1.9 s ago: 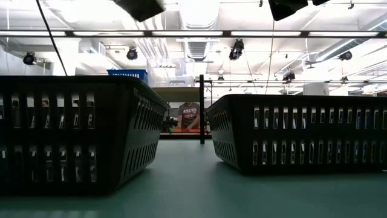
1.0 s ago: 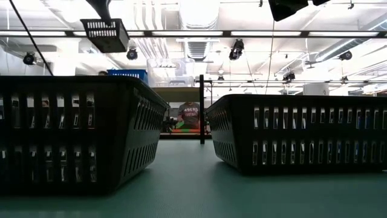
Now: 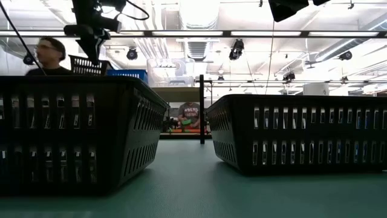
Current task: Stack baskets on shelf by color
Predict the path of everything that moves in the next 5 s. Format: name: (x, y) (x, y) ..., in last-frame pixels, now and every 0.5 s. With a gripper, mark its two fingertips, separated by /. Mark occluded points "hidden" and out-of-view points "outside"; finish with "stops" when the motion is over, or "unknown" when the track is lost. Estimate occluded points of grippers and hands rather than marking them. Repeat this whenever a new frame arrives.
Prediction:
black slotted basket: (91, 69) (90, 73) (90, 80) stops
robot's left gripper: (96, 65)/(96, 65) (95, 68)/(95, 68) (98, 66)/(97, 66) (122, 53)/(121, 53) outside outside outside (147, 4)/(147, 6) (133, 0)/(133, 1) (127, 0)/(127, 1) (127, 1)/(127, 2)
robot's right gripper: outside outside outside outside outside outside (245, 35)/(245, 35) (241, 57)/(243, 58) (241, 70)/(249, 75) (242, 101)/(251, 103) (242, 119)/(250, 119)

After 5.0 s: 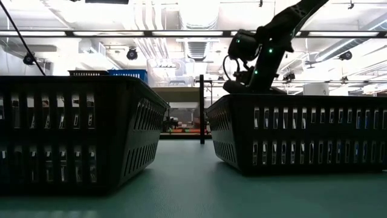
clear plastic bin: hidden hidden hidden (250, 61) (205, 27) (187, 32) (176, 46) (172, 54) (172, 62) (172, 66) (173, 67)
robot's left gripper: (127, 1)/(127, 2) (128, 2)/(128, 2) (128, 2)/(128, 3) outside outside stops
robot's right gripper: (242, 119)/(250, 119) (246, 120)/(247, 120) (251, 97)/(251, 97) (246, 43)/(246, 43) (212, 12)/(212, 12) (188, 21)/(188, 21) (187, 35)/(187, 35) (185, 46)/(185, 46) (187, 48)/(185, 48) (186, 41)/(184, 41) (178, 42)/(178, 42)

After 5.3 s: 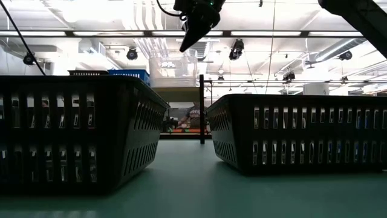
robot's left gripper: outside outside outside outside outside outside outside (142, 32)/(150, 27) (146, 60)/(170, 43) (140, 113)/(178, 91) (141, 121)/(162, 110)
robot's right gripper: (181, 51)/(181, 51) (184, 48)/(184, 48) outside outside outside outside (265, 1)/(265, 1) outside stops

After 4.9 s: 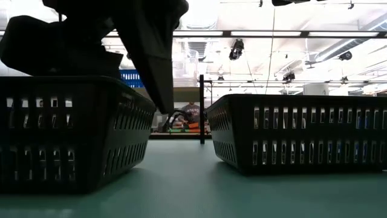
black slotted basket: (65, 134) (113, 87) (157, 21) (127, 9) (108, 26) (98, 52) (96, 62) (98, 62) (99, 62) (90, 78) (90, 78)
robot's left gripper: (136, 123)/(166, 108) (151, 88)/(152, 87) outside outside (105, 16)/(105, 16) (92, 49)/(92, 49) (93, 54)/(93, 54) (94, 54)/(94, 54) (96, 54)/(95, 54) (97, 54)/(96, 55) (126, 29)/(126, 27)

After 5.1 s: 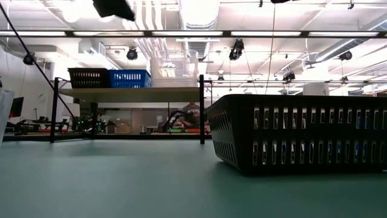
black slotted basket: (301, 134) (301, 134) (301, 134) (301, 134) (264, 132) (205, 130) (201, 133) (201, 133) (218, 133) (218, 133) (212, 133)
robot's left gripper: (134, 21)/(134, 18) outside outside outside (150, 5)/(148, 0) (150, 6)/(147, 1) (152, 19)/(149, 16) (122, 104)/(121, 103) (132, 90)/(132, 89) (190, 44)/(190, 43) (196, 48)/(195, 47)
robot's right gripper: outside outside (272, 5)/(269, 7) (322, 50)/(319, 51) (230, 104)/(230, 104) (205, 61)/(205, 61) (284, 61)/(284, 61) (289, 83)/(289, 83) (287, 82)/(287, 82) (282, 76)/(282, 76) (285, 93)/(285, 93)

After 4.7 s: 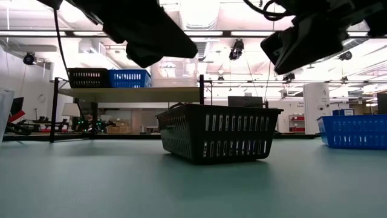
black slotted basket: (218, 133) (207, 133) (174, 134) (174, 134) (173, 127) (163, 86) (141, 19) (112, 20) (104, 48) (101, 53) (100, 51)
robot's left gripper: (195, 49)/(194, 49) (194, 47)/(194, 46) (172, 63)/(168, 54) (185, 103)/(180, 93) (180, 118)/(178, 114) (151, 18)/(150, 18) outside (107, 9)/(107, 9) (111, 38)/(111, 38) (99, 43)/(99, 43) (95, 46)/(95, 46)
robot's right gripper: (283, 71)/(283, 71) (261, 112)/(261, 112) (218, 84)/(218, 84) (231, 83)/(231, 83) (235, 82)/(235, 82) (245, 82)/(245, 82) (255, 59)/(255, 59) (240, 51)/(240, 51) (216, 54)/(216, 54) (222, 56)/(222, 56) (222, 57)/(222, 57)

